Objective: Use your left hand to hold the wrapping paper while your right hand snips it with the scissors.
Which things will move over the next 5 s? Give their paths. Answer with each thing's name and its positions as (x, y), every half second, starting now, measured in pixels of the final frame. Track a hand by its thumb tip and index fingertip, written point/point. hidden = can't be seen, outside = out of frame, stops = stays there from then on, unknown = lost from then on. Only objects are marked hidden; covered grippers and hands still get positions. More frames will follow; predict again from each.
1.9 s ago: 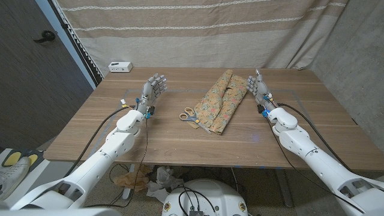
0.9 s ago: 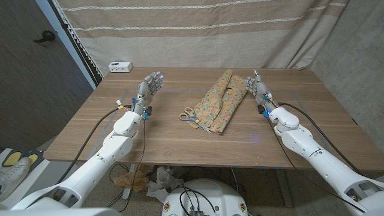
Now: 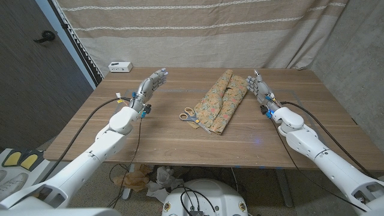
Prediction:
left robot hand: (163, 73)/(165, 68) (167, 73)/(170, 67) (170, 75)/(174, 68) (172, 76)/(176, 68) (174, 79)/(178, 71) (177, 82)/(181, 74) (179, 87)/(183, 77) (181, 90)/(185, 79) (182, 92)/(187, 82) (183, 95)/(190, 85) (184, 98)/(192, 89)
right robot hand: (255, 70)/(248, 77) (256, 71)/(248, 78) (256, 71)/(249, 78) (257, 70)/(250, 77) (258, 69)/(251, 76) (260, 68)/(253, 76) (261, 68)/(254, 75) (261, 68)/(255, 75) stops

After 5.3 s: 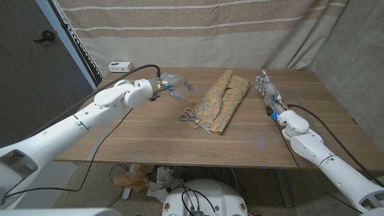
left robot hand: (185, 100)/(194, 91) (186, 102)/(196, 93) (187, 104)/(197, 95) (187, 106)/(198, 99) (188, 110)/(198, 102) (188, 113)/(199, 104) (188, 115)/(199, 107) (188, 117)/(200, 110) (189, 119)/(200, 112) stops

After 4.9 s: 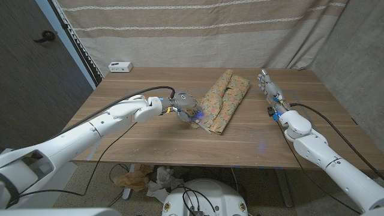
folded floral wrapping paper: (221, 102) (221, 102) (221, 102) (221, 102) (221, 102) (221, 102) (221, 102) (218, 101) (208, 99) (200, 96) (200, 95)
robot's left hand: (196, 117) (196, 118) (195, 119) (195, 120) (192, 119) (191, 120) (191, 122) (191, 122) (189, 122) (191, 120) (192, 118)

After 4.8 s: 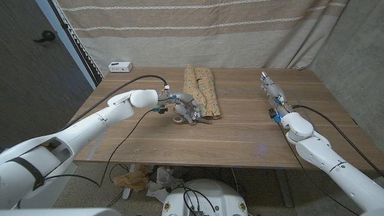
scissors with blue and beige handles: (190, 117) (191, 113) (191, 107) (192, 100) (192, 94) (192, 90) (192, 86) (192, 82) (192, 78) (193, 75) (194, 73)
left robot hand: (192, 121)/(197, 117) (193, 117)/(197, 114) (195, 110)/(198, 106) (194, 101)/(197, 98) (194, 95)/(196, 91) (194, 90)/(196, 87) (193, 86)/(196, 82) (193, 81)/(195, 77) (193, 77)/(195, 73) (194, 73)/(195, 69) (195, 71)/(195, 67)

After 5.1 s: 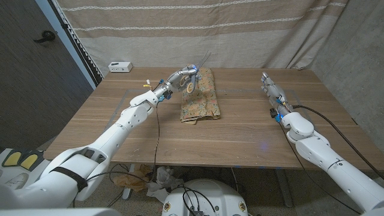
scissors with blue and beige handles: (194, 73) (196, 73) (198, 71) (199, 70) (198, 66) (199, 61) (199, 57) (199, 54) (202, 53) (206, 52) (210, 51)
left robot hand: (196, 71)/(195, 67) (197, 70)/(196, 66) (199, 68)/(198, 65) (200, 67)/(198, 64) (199, 63)/(197, 60) (200, 58)/(197, 55) (199, 54)/(196, 51) (200, 51)/(197, 49) (203, 49)/(200, 47) (208, 48)/(204, 46) (212, 47)/(209, 45)
right robot hand: (263, 73)/(262, 79) (265, 73)/(263, 80) (267, 73)/(265, 80) (268, 74)/(265, 80) (268, 73)/(263, 80) (268, 71)/(260, 79) (265, 70)/(256, 76) (263, 71)/(251, 77) (262, 72)/(249, 77) (261, 73)/(247, 78) (261, 74)/(245, 79)

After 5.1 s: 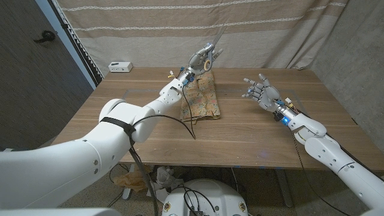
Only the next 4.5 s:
scissors with blue and beige handles: (211, 51) (216, 51) (220, 51) (225, 52) (229, 54) (233, 54) (237, 56) (240, 58) (242, 58) (243, 59)
left robot hand: (213, 47)/(209, 44) (218, 47)/(214, 44) (222, 47)/(219, 45) (226, 48)/(223, 45) (231, 49)/(227, 47) (235, 50)/(231, 48) (239, 51)/(235, 49) (242, 53)/(238, 51) stops
right robot hand: (260, 74)/(244, 79) (257, 74)/(240, 79) (254, 73)/(235, 79) (252, 72)/(232, 76) (248, 71)/(229, 74) (242, 73)/(230, 73) (240, 74)/(232, 75) (240, 75)/(234, 76) (243, 75)/(235, 76) (246, 74)/(236, 77)

